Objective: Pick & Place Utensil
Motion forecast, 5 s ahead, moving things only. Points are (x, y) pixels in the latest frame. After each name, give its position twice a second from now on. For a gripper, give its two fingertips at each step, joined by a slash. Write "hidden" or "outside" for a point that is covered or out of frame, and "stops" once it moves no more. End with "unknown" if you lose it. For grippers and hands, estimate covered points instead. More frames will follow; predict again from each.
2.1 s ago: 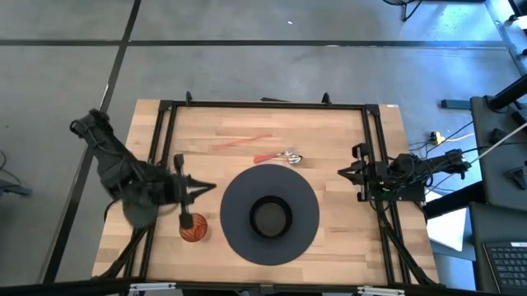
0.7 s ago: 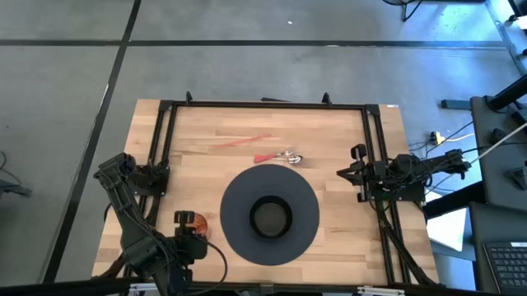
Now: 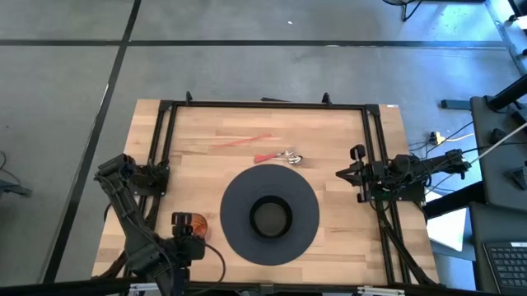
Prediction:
translucent orange cup: (194, 227) (194, 227) (194, 227) (194, 227) (194, 227) (199, 225) (205, 212) (203, 178) (204, 152) (230, 147) (270, 149)
robot's left gripper: (195, 235)/(194, 248) (195, 235)/(195, 247) (197, 234)/(197, 246) (197, 233)/(198, 245) (199, 233)/(200, 245) (202, 236)/(202, 237) (201, 233)/(201, 234) (189, 186)/(189, 186) (191, 167)/(191, 167) (224, 161)/(224, 161) (264, 155)/(264, 155)

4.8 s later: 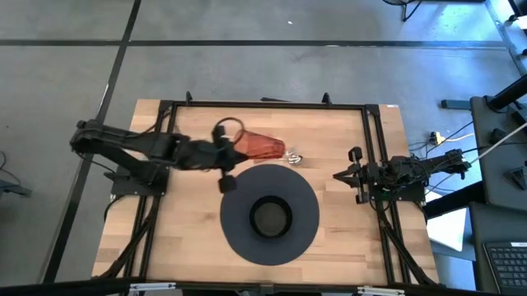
translucent orange cup: (259, 146) (287, 155) hidden hidden hidden hidden (299, 172) stops
robot's left gripper: (249, 157)/(249, 157) (282, 164)/(282, 164) (290, 187)/(290, 188) (287, 186)/(287, 186) (287, 184)/(287, 184) (290, 184)/(289, 187) (293, 180)/(290, 187) (263, 168)/(261, 175) (211, 146)/(211, 146) (218, 168)/(218, 168) (203, 157)/(203, 157)

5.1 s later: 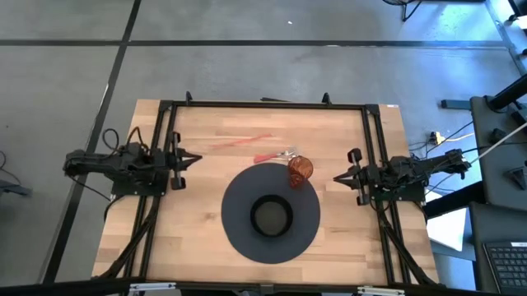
robot's left gripper: (202, 157)/(202, 157) (205, 157)/(205, 157) (206, 156)/(206, 157) (206, 156)/(206, 157) (206, 150)/(206, 150) (205, 156)/(205, 156) (194, 148)/(194, 148) (201, 140)/(201, 140) (211, 129)/(211, 130) (219, 127)/(219, 127) (229, 128)/(229, 128)
robot's right gripper: (335, 180)/(335, 179) (335, 165)/(335, 163) (333, 169)/(333, 168) (333, 169)/(333, 168) (333, 171)/(333, 170) (350, 149)/(350, 149) (352, 148)/(352, 147) (362, 134)/(362, 134) (341, 127)/(341, 127) (324, 134)/(324, 134) (319, 140)/(319, 139)

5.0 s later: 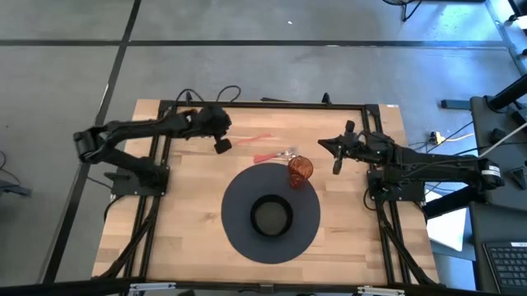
pink straw: (241, 141) (241, 141) (241, 141) (241, 141) (246, 131) (254, 114) (264, 113) (271, 125) (275, 131) stops
robot's left gripper: (229, 128)/(229, 128) (229, 137)/(230, 138) (224, 140)/(226, 147) (219, 145)/(221, 151) (220, 148)/(220, 148) (227, 127)/(227, 127) (250, 118)/(250, 119) (265, 129)/(265, 129) stops
robot's right gripper: (319, 140)/(319, 139) (321, 131)/(321, 130) (321, 131)/(321, 131) (324, 128)/(324, 127) (324, 129)/(324, 128) (323, 130)/(323, 129) (323, 133)/(324, 131) (311, 133)/(312, 118) (299, 139)/(297, 119) (299, 138)/(297, 123) (299, 134)/(298, 128)

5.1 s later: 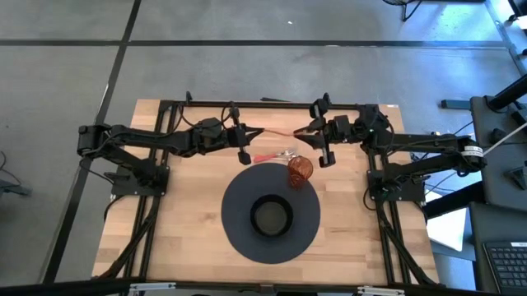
pink straw: (276, 132) (275, 131) (286, 134) (301, 126) (300, 146) (295, 162) (292, 169) (290, 171) (289, 168) stops
robot's left gripper: (264, 128)/(265, 128) (262, 126)/(262, 127) (242, 128)/(243, 133) (220, 124)/(220, 124) stops
robot's right gripper: (299, 133)/(298, 129) (296, 132)/(296, 132) (295, 127)/(295, 127) (306, 117)/(306, 117) (311, 132)/(311, 132) (298, 153)/(298, 153) (292, 163)/(292, 163) (291, 165)/(291, 164) (303, 157)/(302, 145) (353, 139)/(353, 137) (344, 151)/(344, 151)

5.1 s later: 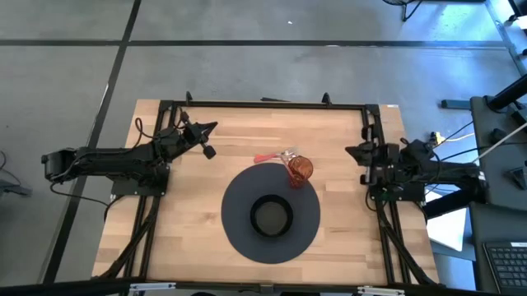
robot's left gripper: (218, 122)/(218, 122) (218, 122)/(218, 123) (218, 122)/(218, 122) (218, 122)/(218, 122) (218, 122)/(218, 122) (218, 121)/(218, 121) (218, 122)/(218, 122) (225, 125)/(225, 125) (251, 141)/(251, 141) (265, 151)/(266, 155) (266, 152)/(266, 160)
robot's right gripper: (345, 149)/(345, 149) (338, 155)/(338, 155) (335, 150)/(335, 150) (335, 153)/(335, 153) (335, 153)/(335, 153) (331, 153)/(331, 152) (330, 152)/(330, 152) (331, 151)/(331, 151) (335, 138)/(335, 138) (334, 139)/(334, 139) (334, 142)/(334, 142)

